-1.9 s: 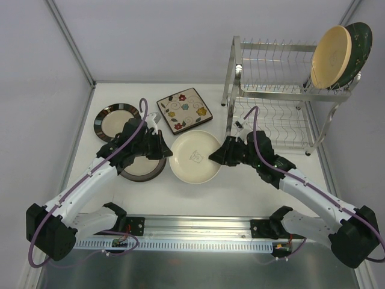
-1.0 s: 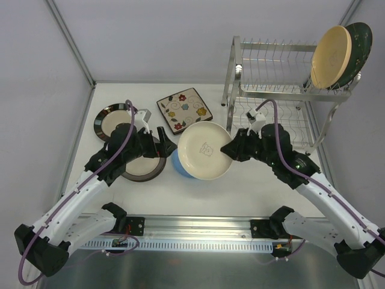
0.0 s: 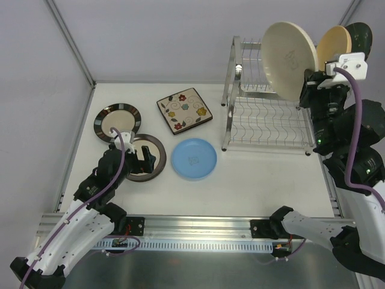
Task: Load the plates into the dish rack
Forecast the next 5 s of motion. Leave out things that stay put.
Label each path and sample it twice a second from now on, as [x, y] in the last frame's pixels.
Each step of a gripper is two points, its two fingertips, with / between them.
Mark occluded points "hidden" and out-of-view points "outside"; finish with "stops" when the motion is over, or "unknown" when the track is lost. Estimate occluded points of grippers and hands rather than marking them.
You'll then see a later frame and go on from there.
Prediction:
cream plate: [290, 61] [326, 41] [326, 46] [321, 51] [319, 52] [323, 52] [321, 55] stops
robot's right gripper: [309, 69]/[313, 69] [341, 47]/[346, 47] [344, 50]/[349, 50] [334, 55]/[338, 55] [333, 56]/[337, 56] [342, 56]/[346, 56] [333, 61]/[337, 61] [330, 64]/[336, 64] [330, 68]/[337, 68] [324, 67]/[341, 68] [332, 66]/[352, 69]

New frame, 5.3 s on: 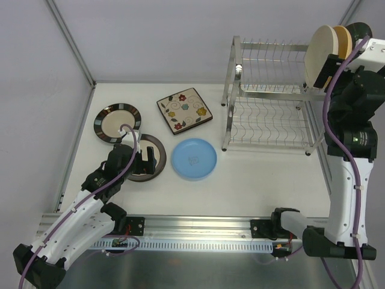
blue plate: [194, 158] [194, 158] [194, 158] [194, 158] [195, 158] [195, 163] [196, 167] [198, 166] [199, 166] [201, 164] [205, 160]
robot's left gripper: [134, 158]/[156, 161] [140, 162]/[161, 164] [156, 168]/[174, 164] [170, 171]/[183, 167] [174, 170]/[181, 168] [178, 170]/[180, 169] [174, 171]/[175, 170] [175, 165]/[176, 165] [176, 164]/[177, 164] [176, 163]/[177, 163] [175, 157]/[183, 158]
robot's right gripper: [330, 67]/[360, 73] [304, 98]/[333, 105] [267, 144]/[285, 150] [257, 156]/[274, 161] [252, 161]/[268, 165] [249, 164]/[265, 168] [238, 166]/[252, 170] [223, 168]/[235, 169] [215, 167]/[223, 166] [218, 166]/[219, 166] [225, 160]/[226, 160]

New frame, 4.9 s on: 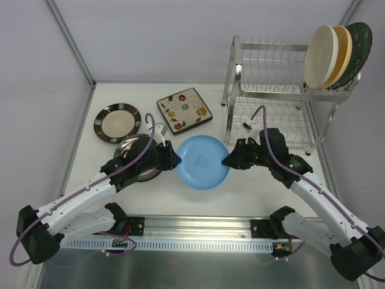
blue plate: [203, 162] [213, 154] [228, 145] [240, 127] [270, 85] [309, 48] [308, 37] [318, 46] [315, 49] stops
robot's left gripper: [177, 159]/[181, 159] [168, 148]/[186, 152] [165, 140]/[182, 147] [158, 146]/[177, 152] [139, 152]/[159, 151] [135, 155]/[156, 156] stops
robot's right gripper: [223, 162]/[224, 162] [235, 152]/[236, 151] [253, 145]/[254, 145] [267, 128]/[268, 128] [299, 94]/[301, 94] [336, 63]/[338, 64] [330, 49]/[332, 49] [341, 55]/[343, 55] [333, 58]/[334, 58] [330, 61]/[332, 61] [329, 62]/[331, 63]

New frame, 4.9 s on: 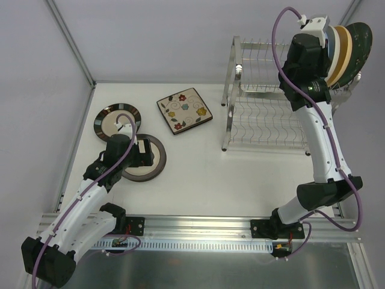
robot's left gripper: [132, 155]/[153, 155] [132, 155]/[153, 155] [132, 155]/[154, 155] [133, 155]/[154, 155] [133, 155]/[154, 155] [133, 155]/[154, 155] [132, 156]/[153, 155] [126, 159]/[145, 153] [112, 167]/[128, 153] [114, 174]/[128, 160] [122, 172]/[135, 161]
robot's right gripper: [329, 62]/[331, 62] [330, 64]/[332, 64] [327, 64]/[328, 64] [315, 70]/[332, 70] [323, 70]/[348, 73] [307, 77]/[340, 82] [287, 110]/[316, 112] [247, 144]/[266, 142] [233, 156]/[247, 152] [228, 158]/[242, 153] [227, 159]/[241, 154]

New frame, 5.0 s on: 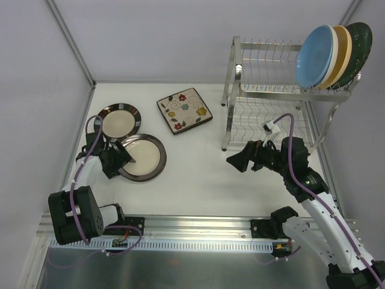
brown-rimmed beige plate: [141, 158] [155, 152] [161, 149] [161, 149] [161, 149] [161, 149] [161, 149] [162, 149] [162, 149] [162, 151] [166, 154]
robot's left gripper: [122, 172]/[135, 160] [144, 172]/[157, 164] [150, 171]/[165, 161] [136, 168]/[146, 155] [138, 164]/[145, 155] [141, 161]/[145, 155] [142, 161]/[147, 155] [145, 160]/[148, 155] [145, 159]/[146, 158] [145, 161]/[146, 160] [148, 163]/[148, 162]
robot's right gripper: [227, 159]/[241, 154] [225, 159]/[239, 155] [222, 159]/[236, 155] [215, 164]/[228, 158] [211, 168]/[225, 161] [211, 168]/[225, 161] [210, 169]/[224, 162] [207, 171]/[221, 164] [203, 173]/[218, 166] [197, 170]/[212, 166] [194, 166]/[209, 166]

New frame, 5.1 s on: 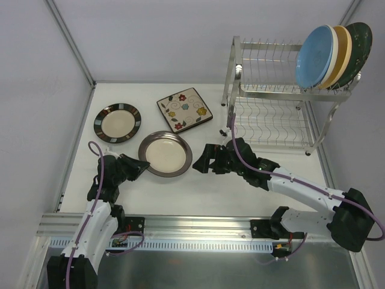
brown-rimmed beige plate: [166, 155] [169, 157] [171, 157] [172, 157] [173, 153] [194, 161] [217, 152] [242, 120] [263, 69] [289, 54] [315, 42]
robot's left gripper: [148, 163]/[148, 162] [150, 164]/[151, 163] [152, 164]/[152, 163] [153, 165]/[153, 164] [154, 163]/[154, 162] [154, 165]/[158, 155] [152, 161]/[160, 150] [143, 152]/[157, 144] [132, 154]/[151, 151] [129, 157]/[148, 154] [128, 158]/[148, 154]
robot's right gripper: [193, 166]/[209, 166] [189, 167]/[205, 169] [184, 164]/[197, 167] [185, 161]/[191, 163] [191, 154]/[191, 154] [212, 161]/[212, 161] [236, 149]/[237, 148] [266, 116]/[267, 116] [290, 70]/[291, 70] [323, 38]/[324, 38] [337, 43]/[338, 43]

